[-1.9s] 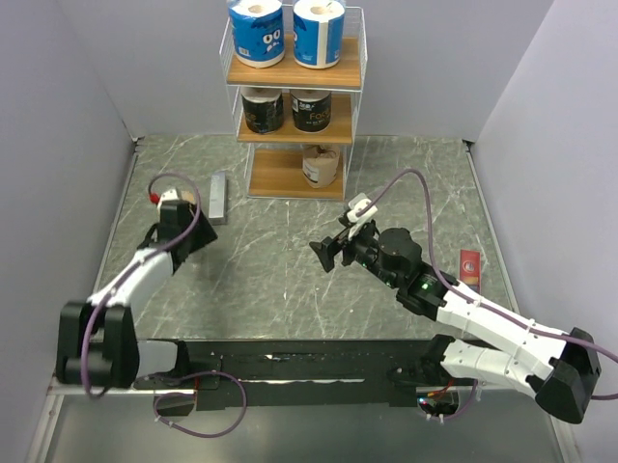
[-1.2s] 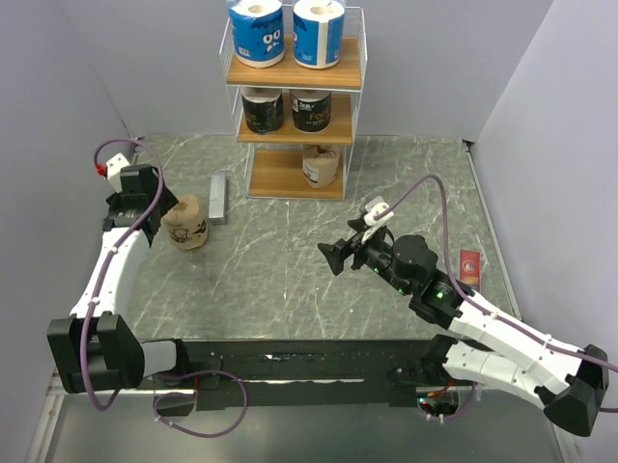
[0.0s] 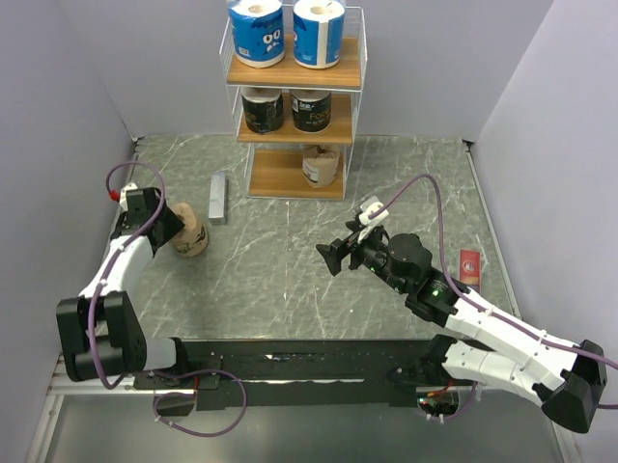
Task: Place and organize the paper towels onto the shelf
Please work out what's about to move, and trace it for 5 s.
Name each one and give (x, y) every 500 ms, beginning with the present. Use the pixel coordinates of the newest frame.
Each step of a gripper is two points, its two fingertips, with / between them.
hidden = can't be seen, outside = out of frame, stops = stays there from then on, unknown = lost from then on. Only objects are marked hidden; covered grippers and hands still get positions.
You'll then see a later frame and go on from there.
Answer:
brown-wrapped paper towel roll: (187, 230) (193, 243) (193, 248) (193, 249) (212, 250) (251, 230) (270, 198) (275, 184) stops
robot's left gripper: (163, 238)/(178, 226) (172, 241)/(188, 231) (165, 252)/(186, 238) (166, 251)/(183, 238) (184, 251)/(193, 244) (231, 231)/(240, 227) (249, 191)/(257, 186) (258, 180)/(267, 175) (255, 176)/(273, 169) (251, 183)/(267, 185) (262, 204)/(274, 210)
robot's right gripper: (318, 244)/(345, 223) (319, 244)/(347, 222) (321, 244)/(349, 224) (321, 245)/(348, 224) (321, 245)/(349, 224) (322, 245)/(350, 225) (327, 244)/(355, 223) (331, 241)/(361, 220) (337, 241)/(367, 220) (347, 240)/(378, 220) (345, 240)/(377, 220)

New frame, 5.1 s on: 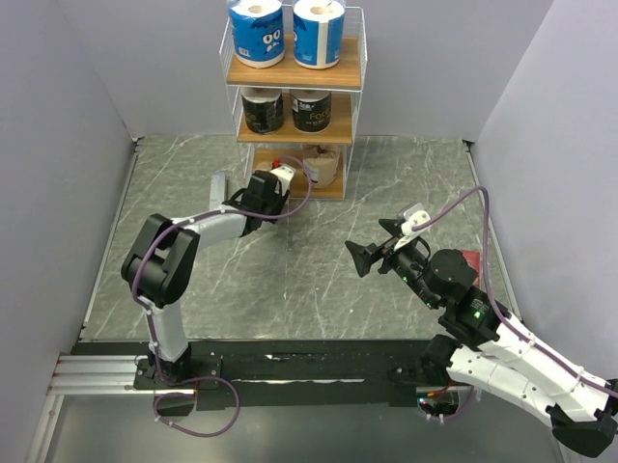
robot's left gripper: (262, 203)/(275, 209) (261, 194)/(273, 201) (262, 183)/(274, 190) (260, 187)/(272, 194) (266, 195)/(277, 202) (261, 204)/(269, 211) (251, 197)/(261, 202) (248, 192)/(268, 191) (252, 181)/(267, 163) (263, 189)/(273, 167) (262, 190)/(272, 166)

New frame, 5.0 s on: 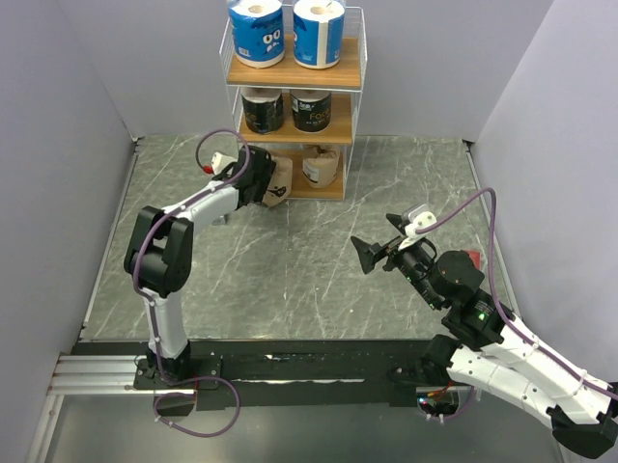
brown-wrapped paper towel roll: (273, 180) (273, 180) (275, 179) (278, 175) (280, 169) (281, 170) (280, 171) (280, 170) (277, 169) stops
robot's left gripper: (262, 191)/(272, 168) (265, 188)/(270, 174) (266, 188)/(271, 176) (267, 184)/(272, 173) (266, 174)/(272, 162) (265, 174)/(273, 158) (256, 180)/(270, 162) (260, 179)/(274, 180) (266, 190)/(278, 195) (262, 180)/(273, 185) (255, 178)/(268, 182)

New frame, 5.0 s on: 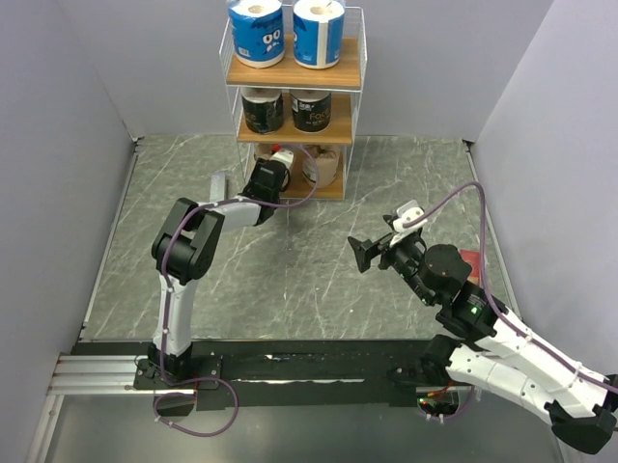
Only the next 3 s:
robot's left gripper: (255, 178)/(268, 182) (273, 180)/(290, 185) (242, 182)/(276, 191) (225, 222)/(256, 230) (232, 223)/(263, 231) (231, 221)/(262, 230) unknown
robot's right gripper: (349, 236)/(382, 216) (352, 237)/(385, 219) (367, 236)/(402, 228) (375, 240)/(409, 238) stops

